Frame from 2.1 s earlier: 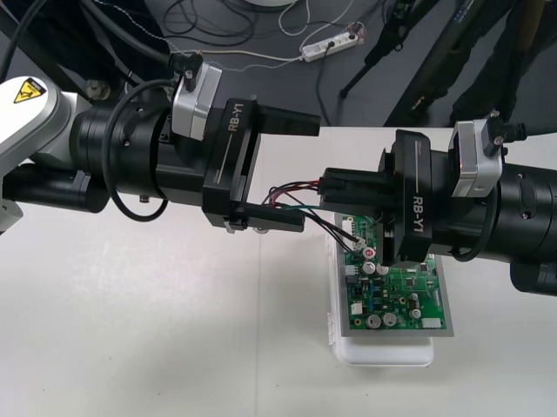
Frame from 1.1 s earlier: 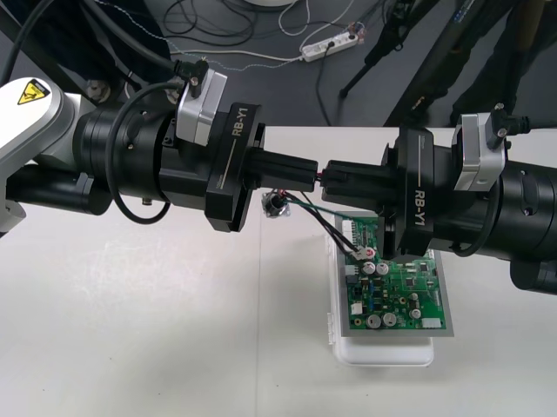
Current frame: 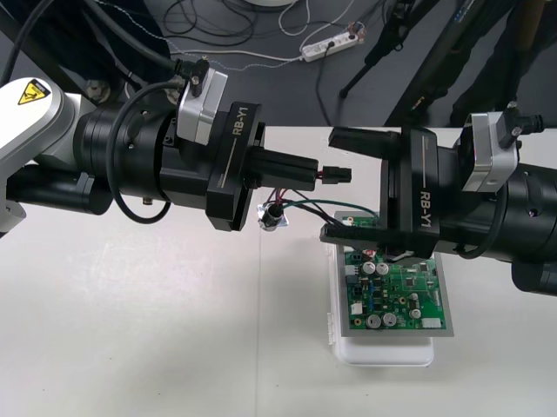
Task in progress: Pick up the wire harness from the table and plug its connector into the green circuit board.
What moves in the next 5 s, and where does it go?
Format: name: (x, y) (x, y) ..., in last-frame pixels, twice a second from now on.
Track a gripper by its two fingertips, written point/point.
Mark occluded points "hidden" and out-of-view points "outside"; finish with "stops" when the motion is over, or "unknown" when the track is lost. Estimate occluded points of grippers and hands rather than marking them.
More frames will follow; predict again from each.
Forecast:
wire harness: (310, 206) (311, 205) (294, 212) (277, 220) (259, 231) (246, 245) (237, 264) (237, 280) (244, 294) (257, 305) (268, 303)
robot's left gripper: (311, 186)/(311, 183) (311, 184)/(311, 182) (306, 180)/(306, 178) (276, 191)/(277, 189) (243, 209)/(244, 207) (227, 230)/(227, 228) (220, 252)/(221, 250) (220, 269)/(221, 267) (226, 285)/(227, 283) (243, 297)/(243, 296) (260, 306)/(260, 305)
robot's right gripper: (322, 222)/(329, 139) (323, 228)/(329, 134) (323, 228)/(330, 135) (324, 230)/(330, 136) (347, 258)/(341, 169) (377, 268)/(369, 195) (408, 254)/(408, 188) (426, 252)/(433, 190) (466, 265)/(468, 201) (487, 277)/(484, 216) (486, 287)/(481, 228)

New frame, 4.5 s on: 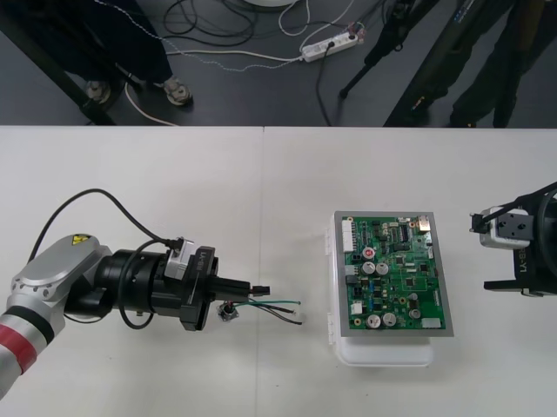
wire harness: (257, 305) (268, 303) (280, 301) (290, 297) (299, 293) (308, 289) (310, 288) (311, 286) (313, 287) stops
robot's left gripper: (243, 297)/(243, 296) (260, 306)/(260, 305) (268, 299)/(269, 297) (285, 295)/(286, 293) (299, 290)/(299, 289) (309, 286)/(309, 284) (312, 286)/(312, 284) (313, 282)/(313, 281) (316, 284)/(316, 282) (319, 288)/(319, 286) (318, 288)/(319, 287)
robot's right gripper: (487, 277)/(484, 216) (486, 287)/(481, 228) (474, 288)/(466, 232) (453, 288)/(447, 234) (447, 292)/(441, 238) (444, 298)/(436, 244) (442, 298)/(434, 244) (442, 300)/(435, 246) stops

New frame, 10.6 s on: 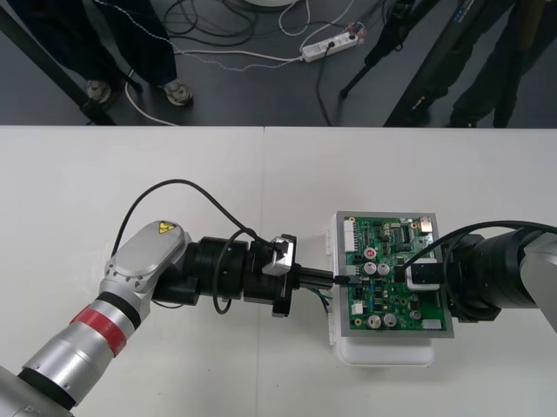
robot's left gripper: (327, 288)/(327, 286) (330, 288)/(330, 286) (330, 288)/(330, 286) (330, 287)/(330, 286) (330, 307)/(332, 265) (292, 293)/(293, 250) (241, 278)/(244, 237) (191, 253)/(198, 210) (161, 205)/(167, 165) (131, 193)/(143, 144) (114, 204)/(127, 152)
robot's right gripper: (442, 304)/(436, 250) (443, 305)/(436, 250) (443, 305)/(437, 250) (443, 305)/(437, 250) (442, 305)/(435, 251) (442, 305)/(436, 250) (461, 290)/(458, 234) (484, 273)/(487, 216) (471, 269)/(471, 207) (465, 266)/(457, 198) (463, 265)/(453, 191)

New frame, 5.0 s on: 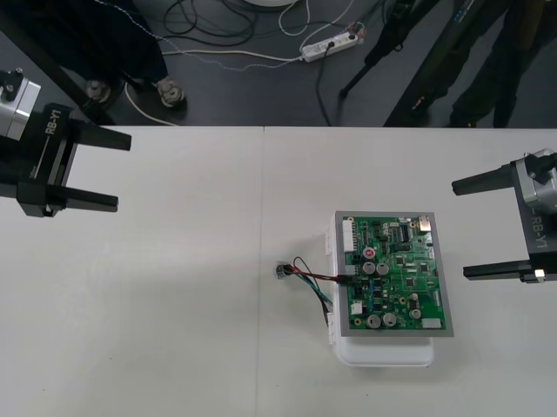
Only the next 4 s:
robot's left gripper: (114, 204)/(127, 152) (110, 239)/(124, 186) (114, 253)/(125, 202) (132, 248)/(138, 199) stops
robot's right gripper: (463, 265)/(453, 191) (461, 263)/(455, 191) (467, 256)/(463, 187) (482, 251)/(475, 183) (488, 252)/(479, 183) (480, 261)/(470, 194) (455, 266)/(450, 202) stops

